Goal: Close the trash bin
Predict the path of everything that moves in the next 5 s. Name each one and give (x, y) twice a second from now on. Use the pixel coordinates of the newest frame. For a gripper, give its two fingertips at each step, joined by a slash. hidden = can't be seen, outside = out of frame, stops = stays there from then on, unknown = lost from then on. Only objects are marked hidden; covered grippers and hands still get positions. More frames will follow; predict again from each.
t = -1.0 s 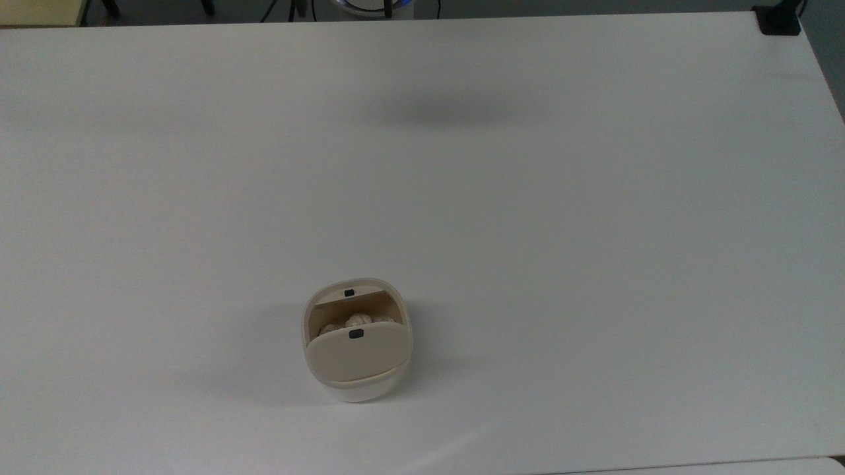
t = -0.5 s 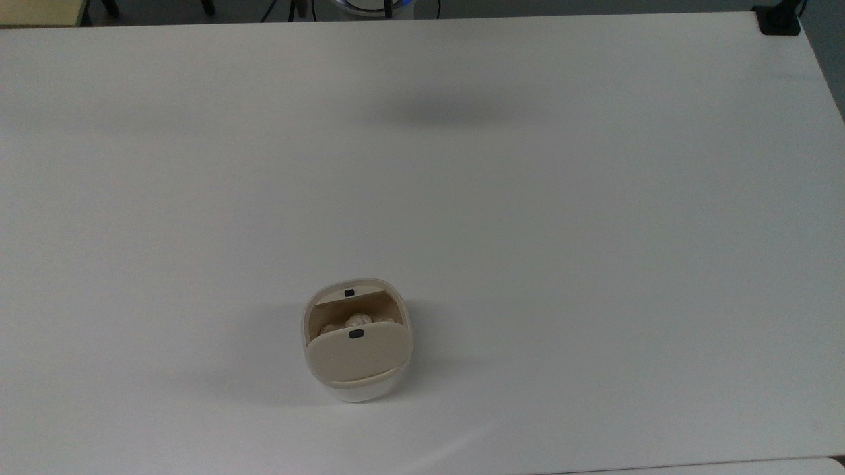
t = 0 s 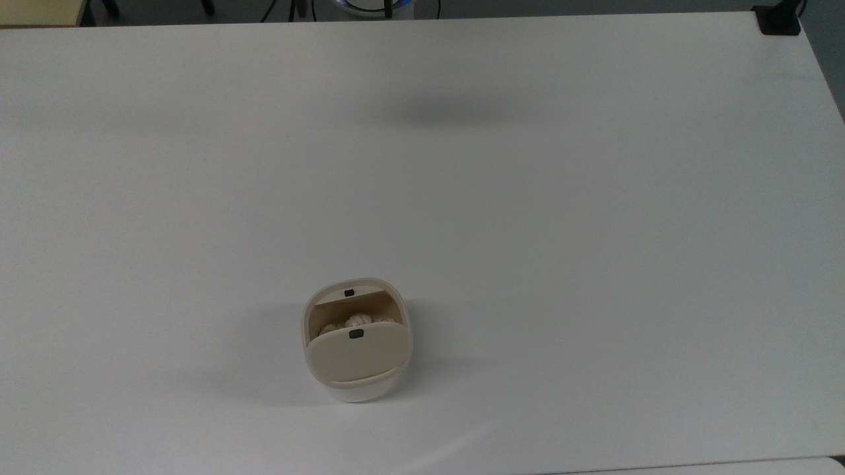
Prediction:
beige trash bin lid: (359, 352) (359, 352) (359, 352) (359, 352) (359, 352) (359, 352) (359, 352) (359, 352) (359, 351) (357, 342) (357, 333)
gripper: (307, 16)/(384, 17) (317, 27)/(381, 29) (355, 85)/(362, 87) (359, 171)/(359, 171) (354, 262)/(354, 263) (359, 304)/(359, 304) (347, 334)/(347, 335) (356, 346)/(356, 346) (353, 346)/(353, 346) (347, 322)/(347, 323) (347, 307)/(347, 307)

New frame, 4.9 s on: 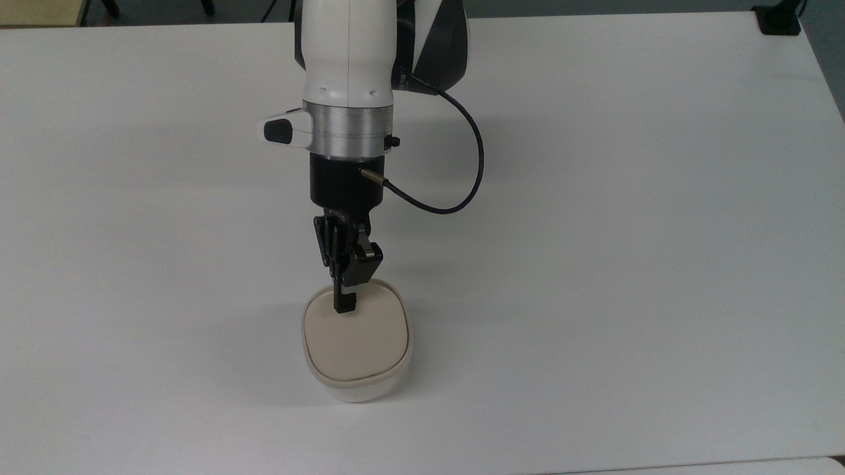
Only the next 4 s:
gripper: (345, 310)/(346, 310) (349, 302)/(350, 302) (354, 298)/(354, 298) (354, 298)/(354, 298) (350, 291)/(350, 291) (342, 195)/(343, 196) (351, 74)/(379, 92) (323, 11)/(388, 33) (284, 20)/(359, 26)

